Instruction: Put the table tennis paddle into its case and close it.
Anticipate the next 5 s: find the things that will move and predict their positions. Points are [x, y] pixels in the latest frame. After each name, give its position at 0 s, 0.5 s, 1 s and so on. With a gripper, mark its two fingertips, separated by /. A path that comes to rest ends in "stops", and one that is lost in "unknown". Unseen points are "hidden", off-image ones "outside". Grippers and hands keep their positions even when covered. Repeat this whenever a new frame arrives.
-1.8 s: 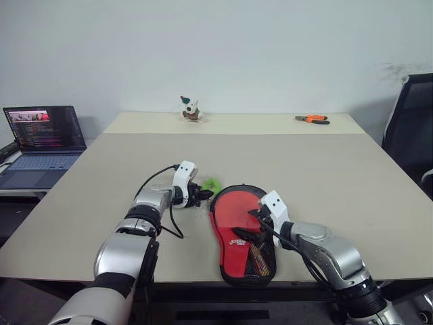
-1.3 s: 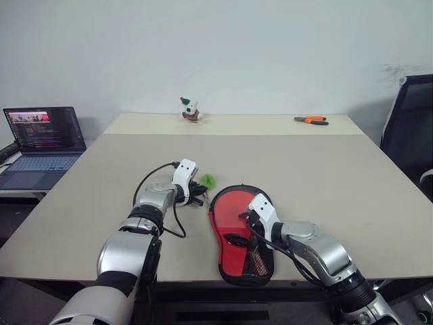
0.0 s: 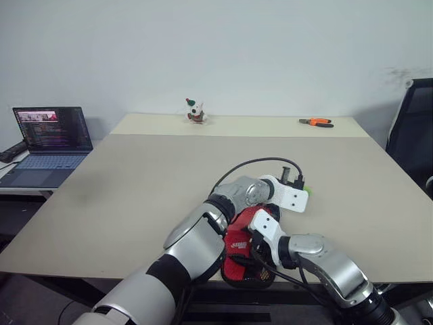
green ring zipper pull: [302, 193] [296, 198] [294, 197] [296, 196] [296, 196] [296, 196] [295, 197] [300, 212] [311, 248] [309, 266] [304, 261]
left gripper: [302, 194]/[300, 190] [298, 195]/[296, 187] [272, 181]/[266, 173] [248, 176]/[240, 167] [248, 207]/[242, 194] [249, 224]/[244, 204] [254, 228]/[249, 204] [255, 232]/[251, 206] [259, 233]/[255, 207] [263, 232]/[259, 207] [264, 231]/[259, 207]
right gripper: [228, 256]/[242, 230] [224, 254]/[238, 229] [225, 249]/[241, 227] [234, 245]/[250, 225] [264, 236]/[275, 215] [280, 214]/[291, 196] [287, 209]/[293, 196] [297, 220]/[299, 214] [306, 256]/[308, 250] [299, 281]/[304, 266] [294, 284]/[300, 258]

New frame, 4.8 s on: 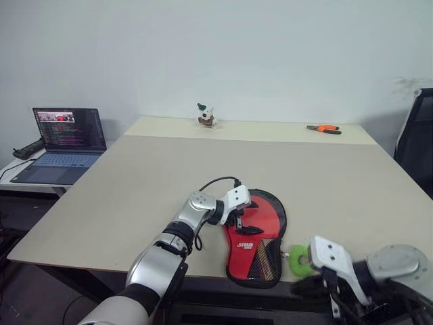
green ring zipper pull: [304, 261] [304, 261] [302, 269] [300, 276] [296, 297] [291, 317] [290, 322] [291, 321] [281, 309] [273, 294] [265, 297]
left gripper: [264, 231]/[259, 207] [265, 231]/[260, 207] [263, 233]/[260, 208] [262, 236]/[259, 210] [265, 237]/[262, 212] [270, 236]/[265, 210] [274, 235]/[268, 209] [276, 234]/[270, 208] [274, 233]/[268, 207] [253, 234]/[246, 208] [220, 239]/[211, 212]
right gripper: [291, 290]/[299, 260] [300, 275]/[302, 255] [299, 281]/[301, 265] [299, 287]/[300, 276] [295, 306]/[295, 298] [292, 323]/[292, 318] [290, 324]/[291, 322] [293, 324]/[293, 321] [284, 316]/[283, 298] [274, 272]/[275, 243] [271, 218]/[277, 200]

